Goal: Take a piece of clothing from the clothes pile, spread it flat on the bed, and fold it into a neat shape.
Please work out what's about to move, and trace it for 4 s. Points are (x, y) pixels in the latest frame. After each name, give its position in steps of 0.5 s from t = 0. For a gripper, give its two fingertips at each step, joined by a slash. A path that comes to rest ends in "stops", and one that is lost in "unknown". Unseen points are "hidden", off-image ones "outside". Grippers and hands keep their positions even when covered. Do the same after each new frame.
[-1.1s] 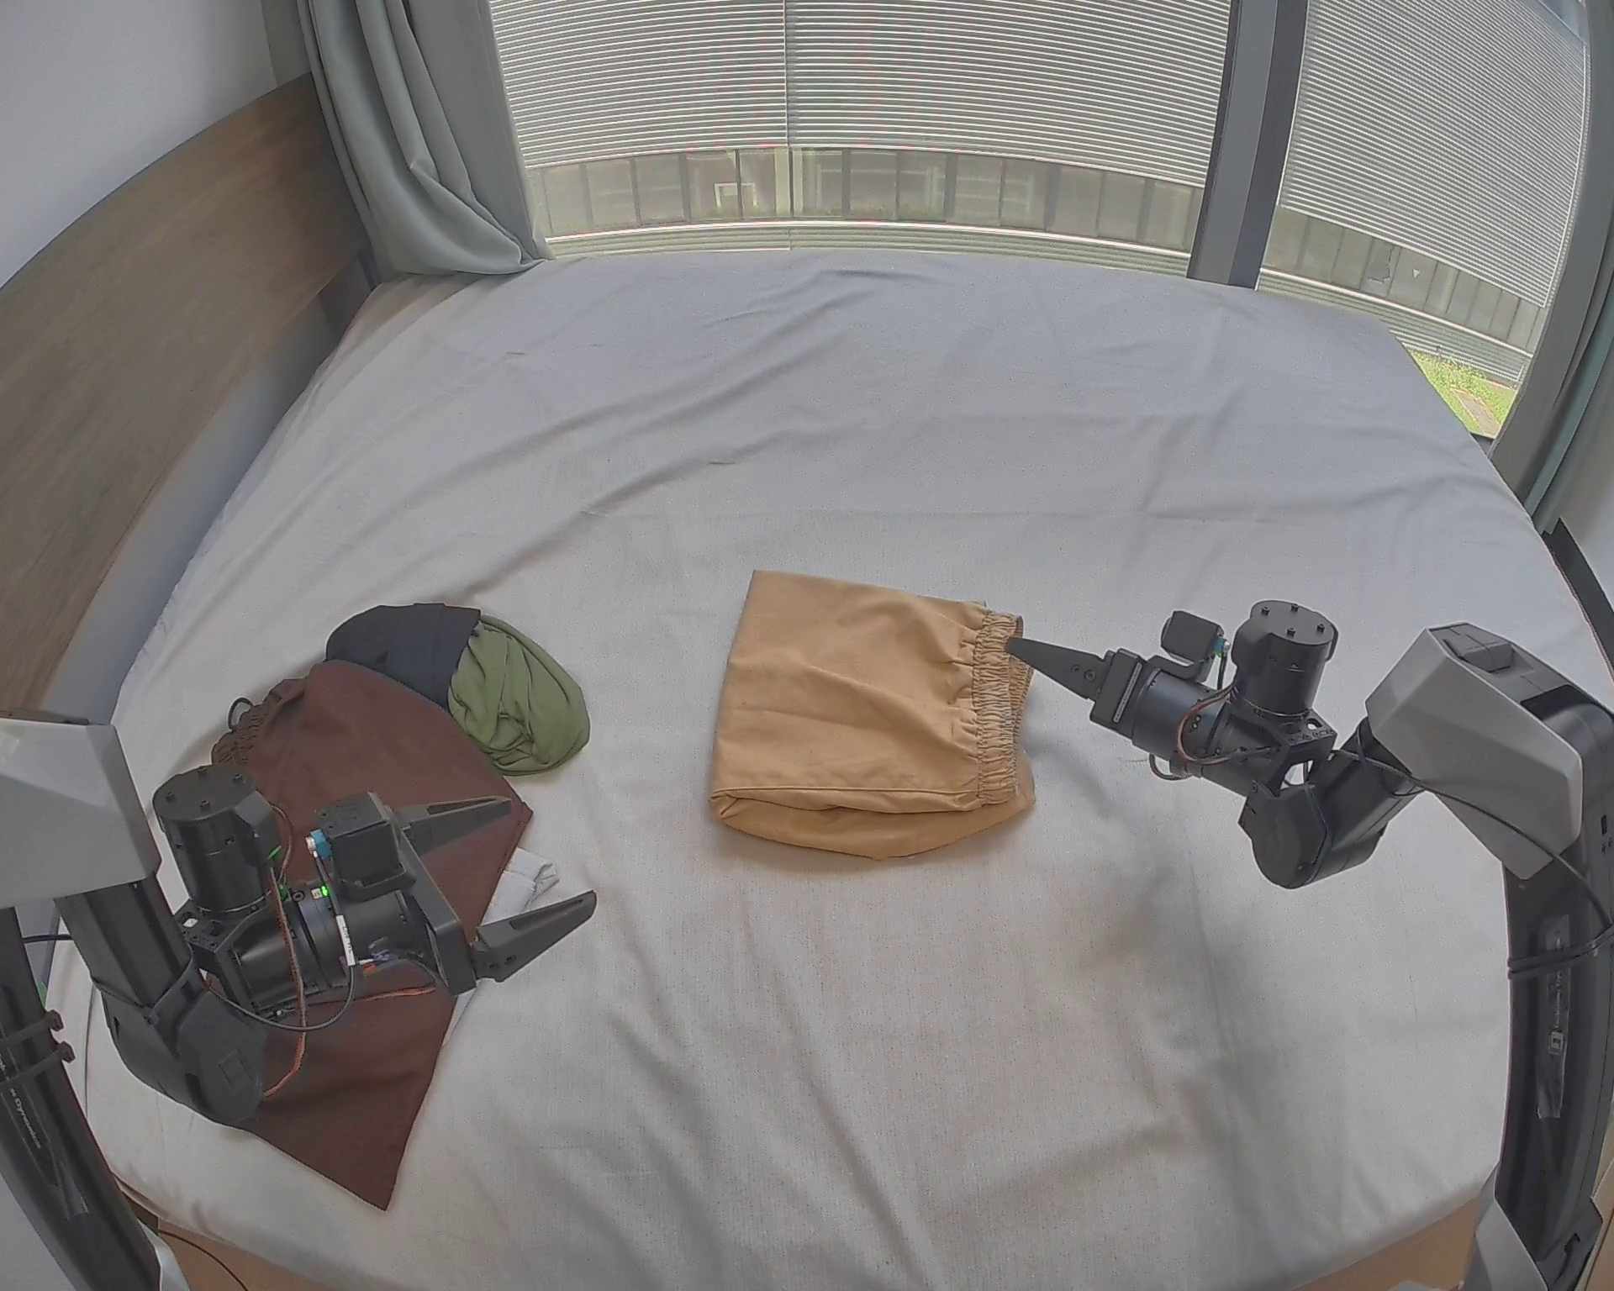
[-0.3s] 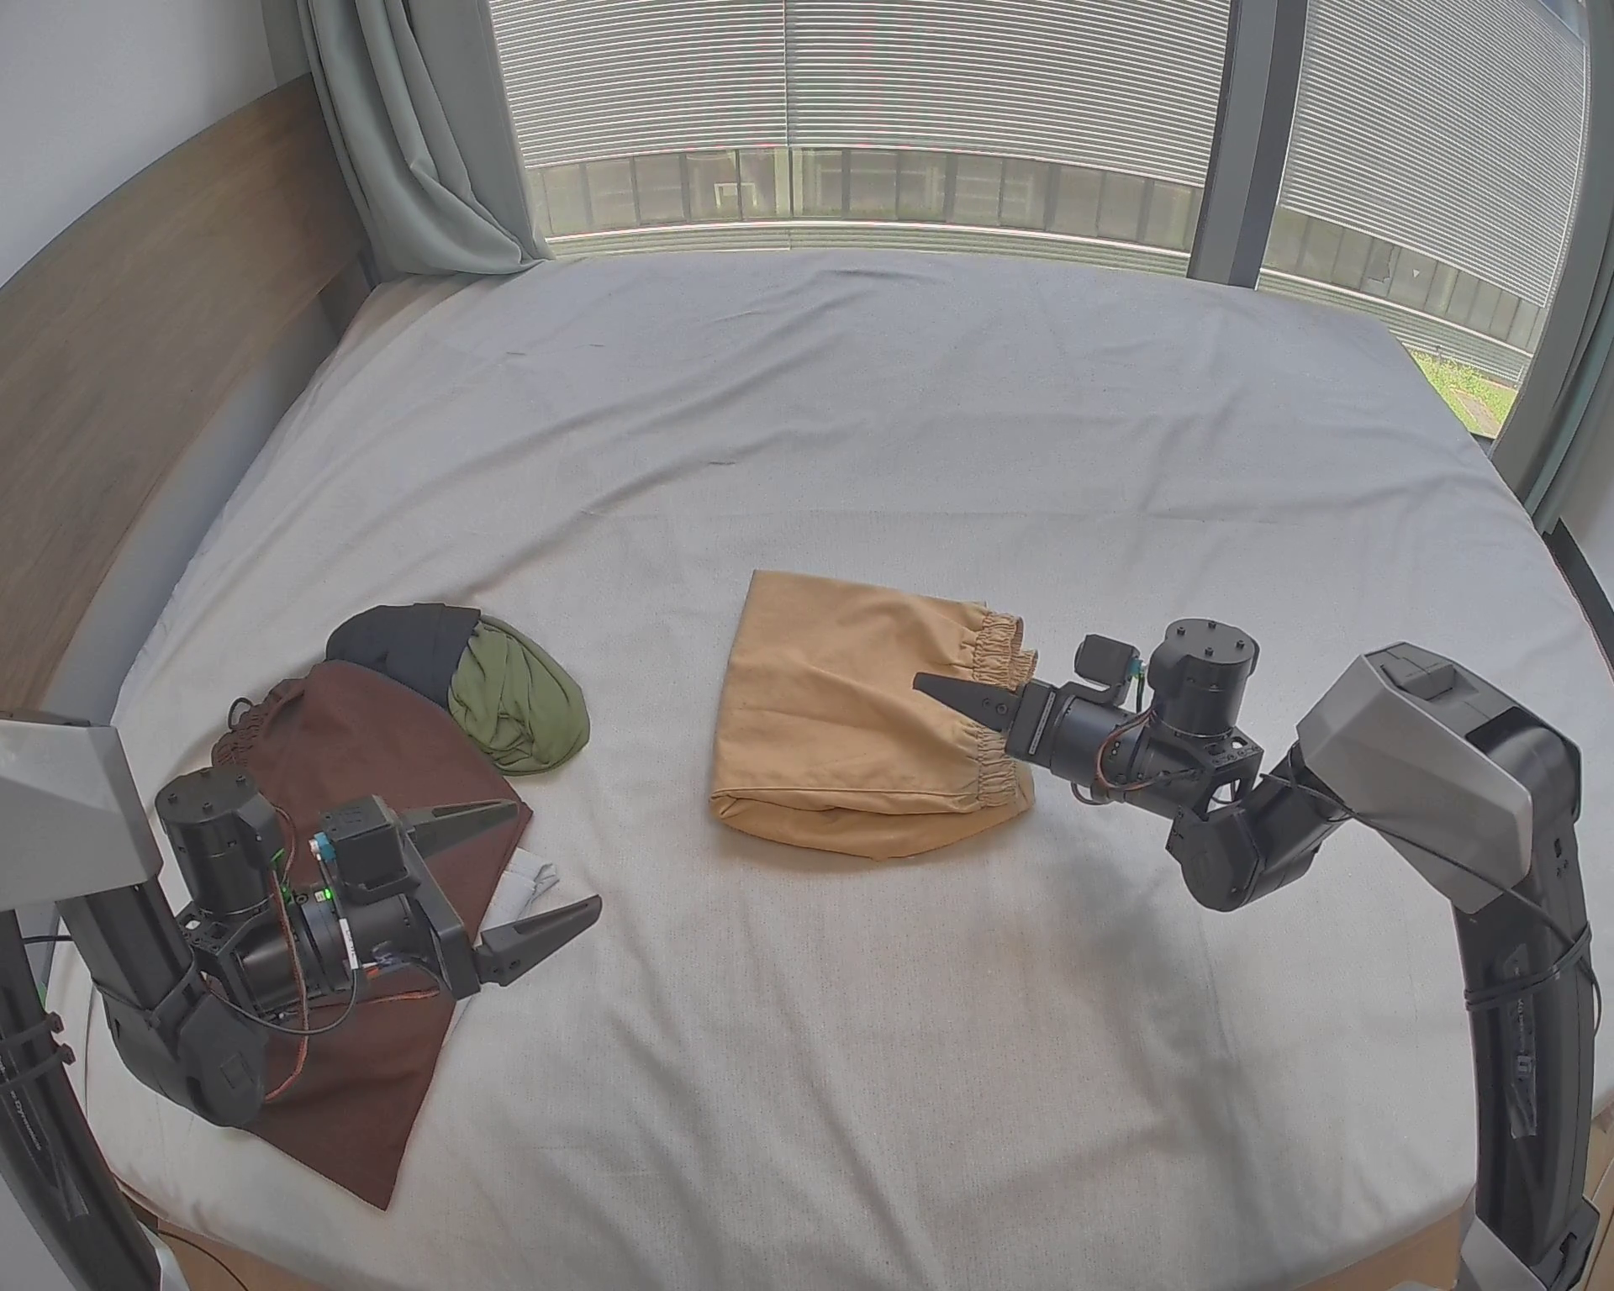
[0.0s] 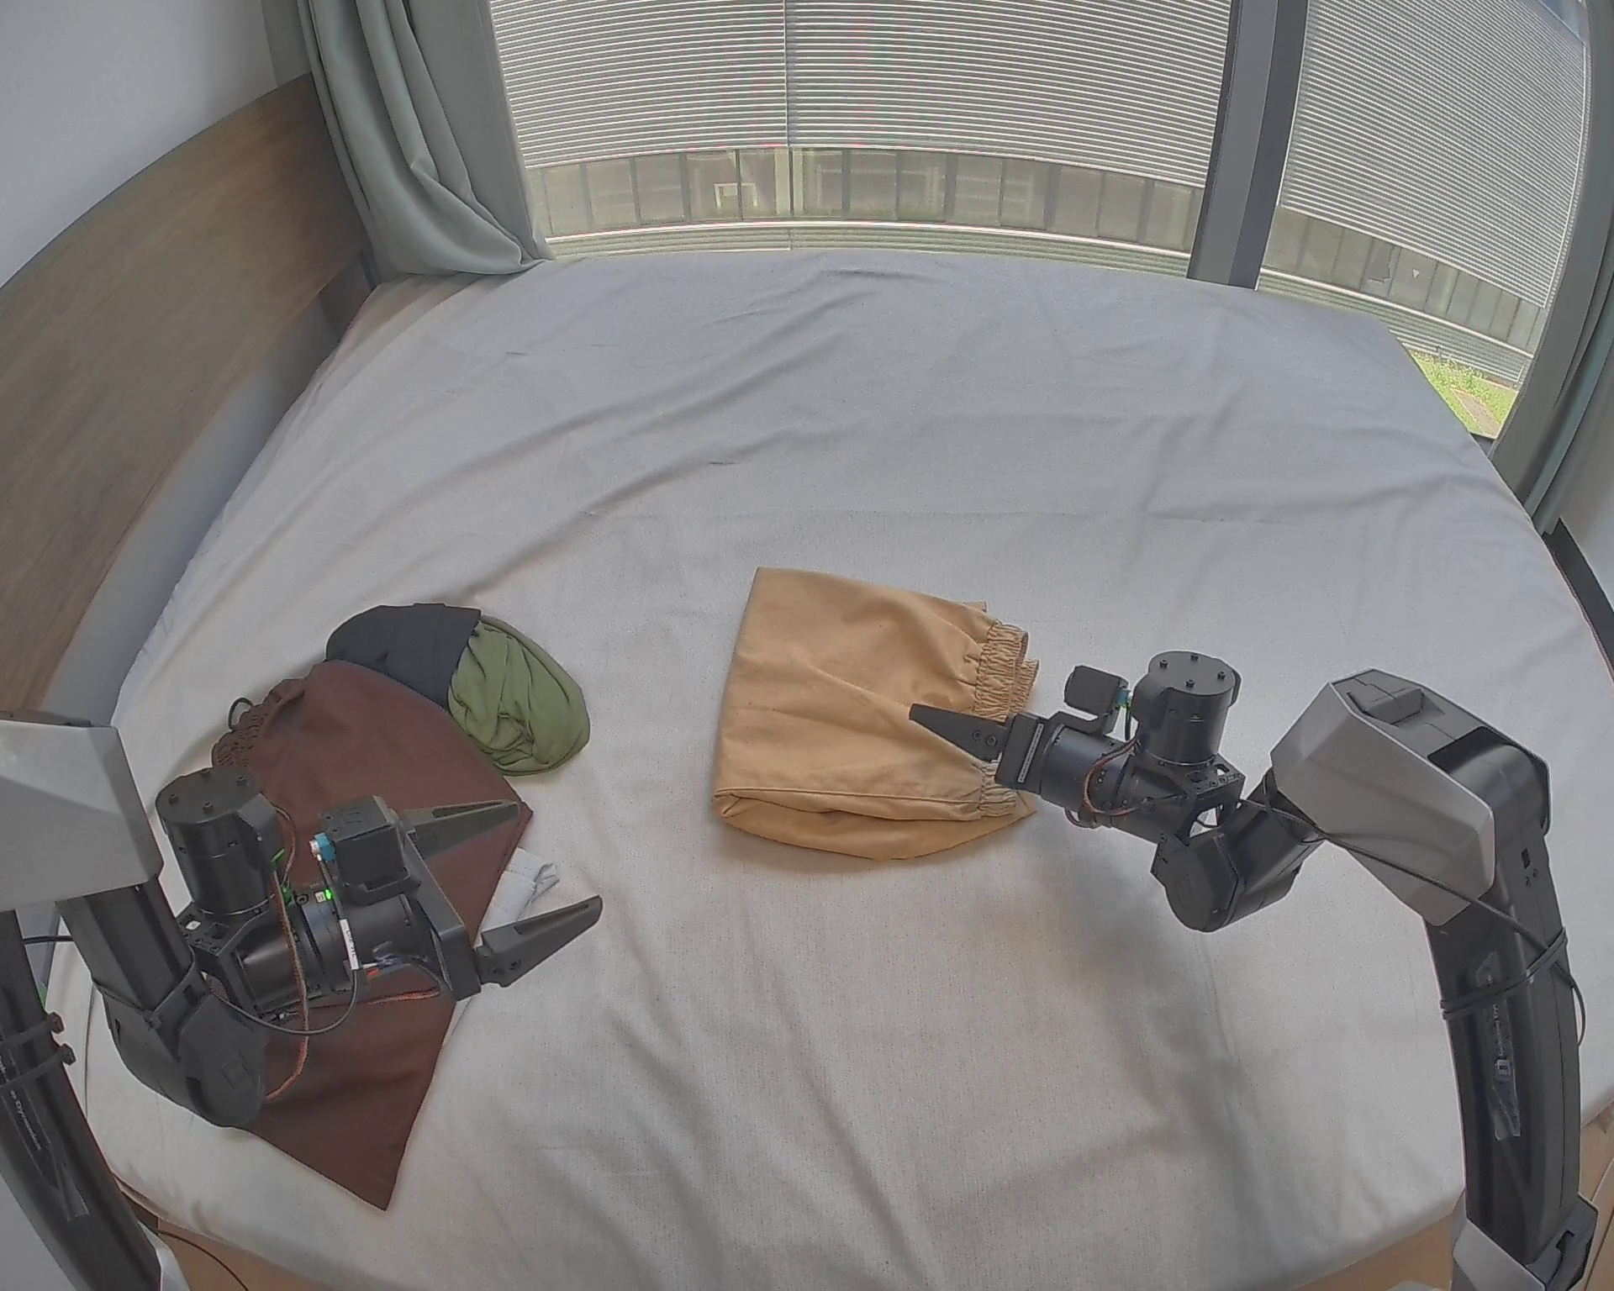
robot's left gripper: (519, 814)/(597, 907) (527, 816)/(606, 911) (566, 837)/(645, 945) (485, 810)/(579, 943) (318, 754)/(426, 889) (202, 803)/(309, 983) (129, 964)/(248, 1171) (102, 1064)/(227, 1170) (74, 1082)/(188, 1146)
robot's right gripper: (918, 708)/(972, 722) (924, 655)/(981, 672) (994, 719)/(1067, 692) (1209, 753)/(1289, 703) (1419, 728)/(1489, 664) (1522, 899)/(1582, 802) (1478, 1134)/(1555, 1021) (1537, 1062)/outside (1523, 1077)/(1607, 1022)

